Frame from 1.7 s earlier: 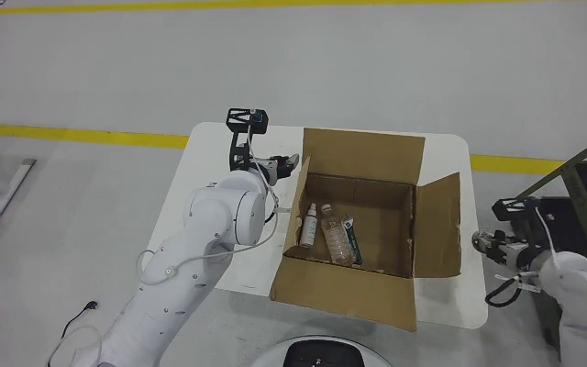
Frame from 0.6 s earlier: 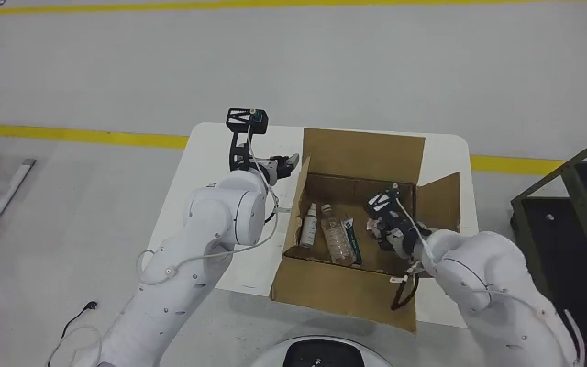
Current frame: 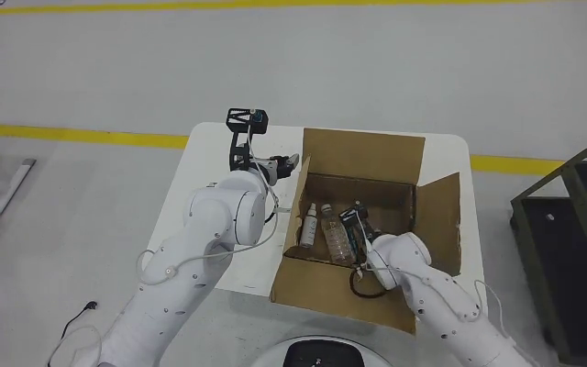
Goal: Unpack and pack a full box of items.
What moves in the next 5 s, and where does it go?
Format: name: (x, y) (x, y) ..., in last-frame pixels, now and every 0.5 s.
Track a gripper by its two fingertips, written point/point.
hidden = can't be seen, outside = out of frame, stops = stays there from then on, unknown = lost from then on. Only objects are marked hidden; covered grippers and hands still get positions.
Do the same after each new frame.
robot's left gripper: (241, 154)/(301, 159) (241, 154)/(301, 159) (241, 154)/(301, 159) (241, 154)/(301, 159) (247, 164)/(303, 170) (295, 192)/(297, 193) (303, 197)/(304, 197) (328, 213)/(328, 214) (329, 213)/(330, 214) (317, 177)/(348, 227) (314, 175)/(349, 231)
robot's right gripper: (366, 243)/(374, 239) (352, 222)/(398, 203) (463, 172)/(498, 169) (471, 220)/(472, 220) (408, 230)/(408, 230) (388, 245)/(388, 245) (407, 230)/(407, 230) (422, 232)/(423, 232) (411, 232)/(411, 232) (431, 208)/(431, 208) (444, 199)/(444, 199)

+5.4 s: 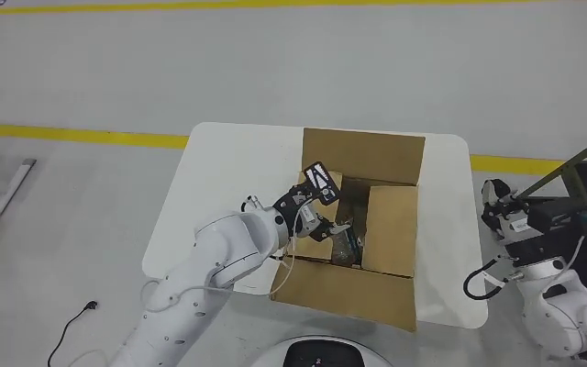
brown cardboard box: (354, 228) (354, 228) (354, 228) (354, 228) (355, 225) (360, 211) (360, 206) stops
robot's left gripper: (314, 175)/(349, 231) (321, 193)/(336, 267) (312, 221)/(319, 298) (314, 252)/(311, 330) (300, 243)/(304, 307) (296, 206)/(310, 269) (294, 161)/(320, 217) (288, 162)/(314, 212) (277, 167)/(308, 219) (269, 175)/(301, 229) (258, 174)/(290, 216)
robot's right gripper: (484, 180)/(485, 180) (486, 180)/(486, 180) (486, 180)/(486, 180) (486, 180)/(486, 180) (486, 180)/(486, 180) (486, 180)/(486, 180) (484, 180)/(484, 180) (419, 206)/(420, 206) (395, 220)/(396, 220) (389, 224)/(390, 224) (438, 188)/(439, 188)

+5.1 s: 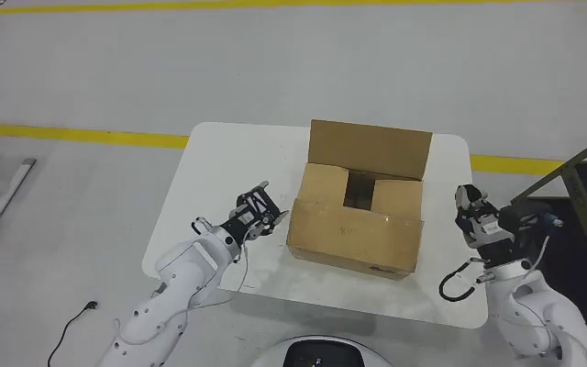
brown cardboard box: (360, 206) (360, 206) (360, 206) (361, 213) (362, 222) (362, 223) (362, 224) (362, 230) (360, 239) stops
robot's left gripper: (260, 179)/(288, 215) (276, 212)/(276, 212) (287, 221)/(287, 221) (298, 229)/(298, 229) (286, 228)/(299, 253) (271, 201)/(300, 254) (261, 185)/(295, 236) (256, 183)/(291, 233) (258, 186)/(292, 235) (260, 175)/(296, 230) (287, 188)/(315, 241)
robot's right gripper: (457, 186)/(457, 186) (460, 212)/(461, 212) (429, 225)/(429, 225) (412, 236)/(412, 236) (416, 241)/(433, 233) (459, 184)/(483, 183) (434, 153)/(434, 153) (414, 151)/(415, 151) (407, 192)/(408, 191) (401, 210)/(401, 210) (410, 206)/(410, 205)

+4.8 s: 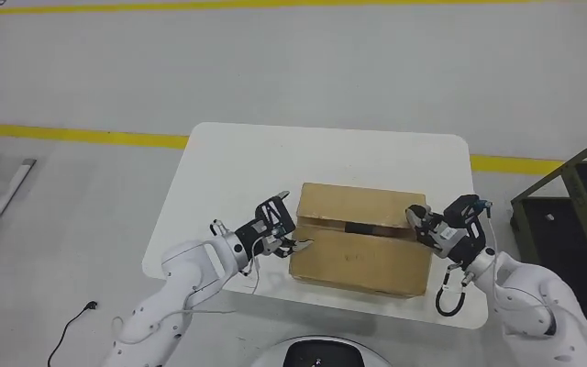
robot's left gripper: (283, 189)/(313, 245) (287, 188)/(315, 240) (282, 187)/(310, 237) (282, 185)/(310, 234) (281, 183)/(309, 232) (262, 187)/(292, 235) (258, 213)/(284, 260) (273, 206)/(296, 251) (261, 178)/(292, 219) (254, 168)/(288, 209) (258, 152)/(293, 193)
robot's right gripper: (404, 210)/(404, 210) (416, 197)/(416, 197) (391, 223)/(391, 223) (391, 215)/(392, 214) (385, 214)/(386, 214) (386, 218)/(387, 218) stops

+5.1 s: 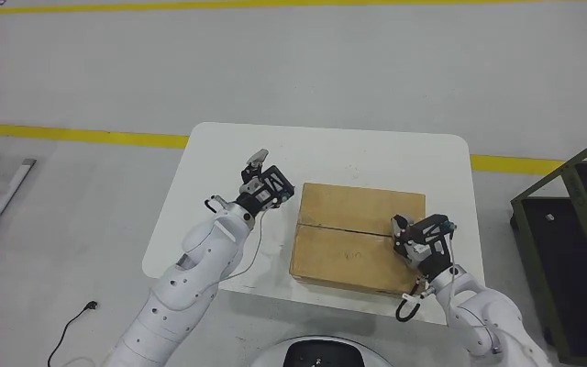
robot's left gripper: (258, 148)/(294, 189) (259, 121)/(300, 165) (297, 109)/(337, 163) (340, 119)/(376, 180) (371, 134)/(402, 198) (371, 128)/(403, 193) (276, 133)/(320, 184) (256, 156)/(299, 206) (270, 170)/(307, 223) (267, 181)/(302, 233) (272, 193)/(305, 245)
robot's right gripper: (390, 218)/(390, 218) (393, 216)/(394, 216) (399, 215)/(399, 215) (404, 215)/(404, 215) (454, 206)/(454, 205) (461, 200)/(479, 194) (402, 233)/(421, 214) (384, 236)/(402, 222) (390, 216)/(414, 196) (368, 239)/(390, 204) (388, 225)/(409, 207)

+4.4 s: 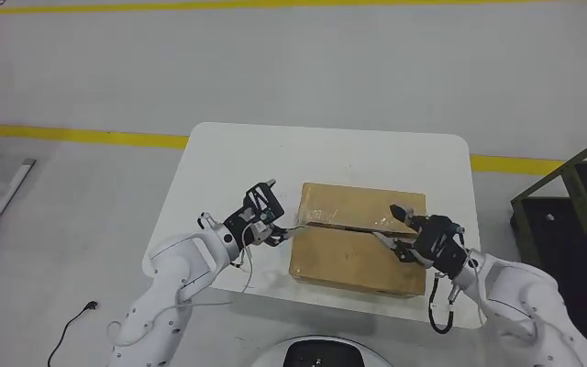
robot's left gripper: (269, 179)/(303, 232) (270, 191)/(304, 242) (278, 202)/(308, 252) (279, 202)/(309, 252) (279, 200)/(310, 251) (278, 196)/(309, 246) (292, 180)/(317, 238) (309, 177)/(316, 234) (310, 170)/(311, 224) (316, 178)/(316, 209) (318, 190)/(318, 190)
robot's right gripper: (370, 238)/(393, 204) (390, 222)/(413, 204) (381, 230)/(400, 217) (375, 223)/(380, 220) (381, 213)/(381, 212) (403, 199)/(403, 199) (402, 205)/(402, 205) stops

